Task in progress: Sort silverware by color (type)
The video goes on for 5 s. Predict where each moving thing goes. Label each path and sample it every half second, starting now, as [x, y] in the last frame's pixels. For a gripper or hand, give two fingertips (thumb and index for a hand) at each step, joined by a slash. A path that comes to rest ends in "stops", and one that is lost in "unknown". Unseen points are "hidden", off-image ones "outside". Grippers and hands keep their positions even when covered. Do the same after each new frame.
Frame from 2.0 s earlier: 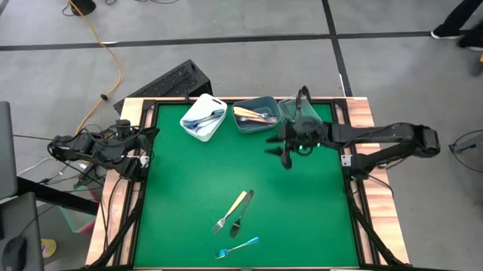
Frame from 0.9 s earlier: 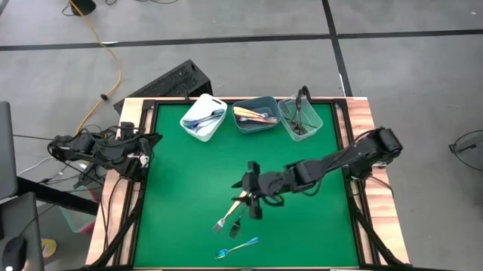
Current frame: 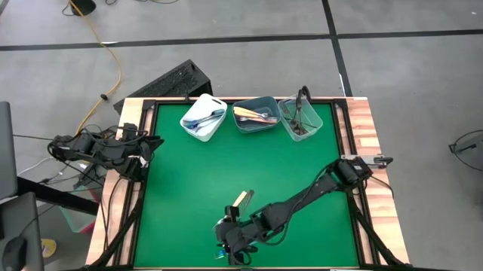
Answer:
blue metallic fork: [236, 248] [236, 248] [236, 248] [236, 248] [236, 246] [234, 243] [233, 242] [230, 241] [219, 218] [211, 189] [208, 151]
robot's right gripper: [218, 245]/[217, 232] [221, 254]/[220, 241] [230, 254]/[228, 242] [233, 255]/[232, 243] [236, 253]/[234, 242] [238, 249]/[237, 242] [238, 247]/[238, 247] [233, 246]/[233, 246] [217, 229]/[217, 229] [210, 193]/[210, 193] [211, 147]/[211, 147]

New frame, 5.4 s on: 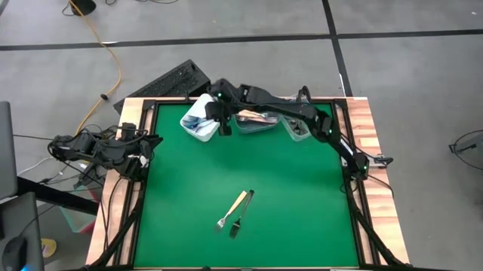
blue metallic fork: [205, 118] [203, 108] [204, 102] [206, 101] [207, 111] [206, 119] [207, 119] [207, 121] stops
human hand: outside [225, 269]/[217, 263] outside outside [229, 269]/[214, 257] [230, 267]/[216, 255] [230, 266]/[217, 254] [229, 266]/[215, 254] [228, 266]/[214, 253] [228, 269]/[215, 258] outside
robot's right gripper: [208, 120]/[208, 120] [197, 109]/[197, 109] [202, 103]/[202, 103] [205, 99]/[205, 99] [203, 110]/[203, 110] [209, 117]/[209, 117] [209, 118]/[209, 118] [207, 122]/[207, 122] [207, 120]/[207, 120] [204, 101]/[204, 101] [217, 93]/[217, 93]

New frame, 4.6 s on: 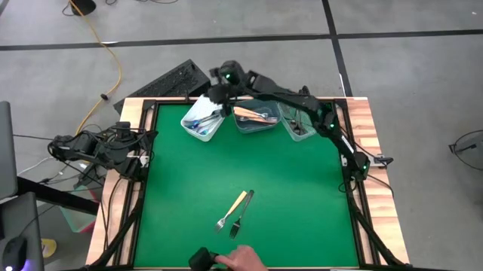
robot's right gripper: [204, 98]/[204, 98] [218, 97]/[218, 97] [218, 154]/[218, 154] [218, 201]/[215, 195] [231, 211]/[225, 201] [232, 215]/[225, 205] [231, 218]/[224, 208] [235, 217]/[228, 207] [237, 216]/[230, 207] [233, 207]/[231, 204] [234, 207]/[233, 206]

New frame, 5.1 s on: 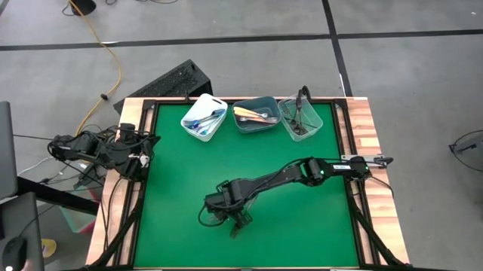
wooden-handled fork: [227, 208] [224, 175] [221, 143] [230, 120] [246, 103] [265, 92] [287, 103] [266, 112] [254, 108] [252, 113] [252, 114]
robot's left gripper: [155, 135]/[160, 137] [155, 135]/[160, 137] [155, 135]/[160, 137] [155, 135]/[160, 136] [163, 131]/[165, 133] [160, 121]/[161, 123] [157, 117]/[158, 118] [159, 118]/[161, 119] [176, 111]/[181, 114] [169, 104]/[174, 109] [173, 110]/[177, 115]
robot's right gripper: [234, 207]/[233, 205] [227, 193]/[227, 192] [219, 158]/[218, 156] [222, 123]/[222, 122] [228, 101]/[228, 100] [263, 98]/[263, 96] [287, 108]/[287, 106] [260, 113]/[261, 112] [251, 109]/[251, 108] [249, 116]/[249, 115] [253, 113]/[253, 111]

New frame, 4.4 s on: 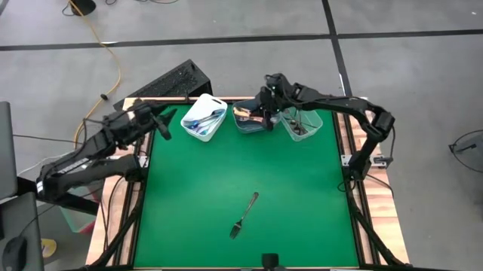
human hand: outside outside [291, 269]/[284, 263] [290, 269]/[283, 263] [291, 269]/[285, 260] [290, 269]/[284, 259] [290, 269]/[284, 257] [292, 269]/[284, 255] [291, 269]/[281, 254] [288, 269]/[275, 254] outside
robot's left gripper: [173, 104]/[178, 109] [173, 109]/[177, 114] [173, 111]/[177, 116] [172, 111]/[176, 115] [171, 110]/[175, 114] [170, 110]/[175, 114] [170, 110]/[175, 113] [170, 110]/[175, 113] [170, 109]/[175, 113] [172, 111]/[176, 115] [180, 120]/[182, 124]
robot's right gripper: [249, 115]/[249, 113] [252, 113]/[252, 111] [254, 116]/[254, 115] [255, 123]/[255, 121] [258, 124]/[257, 122] [258, 123]/[258, 121] [259, 124]/[258, 119] [260, 123]/[259, 117] [258, 120]/[258, 112] [252, 108]/[250, 98] [239, 134]/[234, 124]

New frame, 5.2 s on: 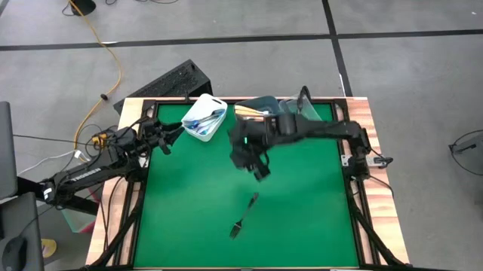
black fork: [243, 216] [243, 216] [243, 216] [243, 216] [243, 216] [243, 216] [242, 208] [236, 179] [255, 155] [277, 132] [292, 115]
robot's right gripper: [238, 165]/[231, 154] [241, 203]/[234, 192] [242, 219]/[233, 212] [246, 224]/[237, 218] [243, 226]/[237, 221] [245, 224]/[241, 221] [242, 222]/[241, 221] [228, 189]/[228, 188] [249, 119]/[249, 118] [289, 88]/[289, 87] [291, 95]/[291, 95]

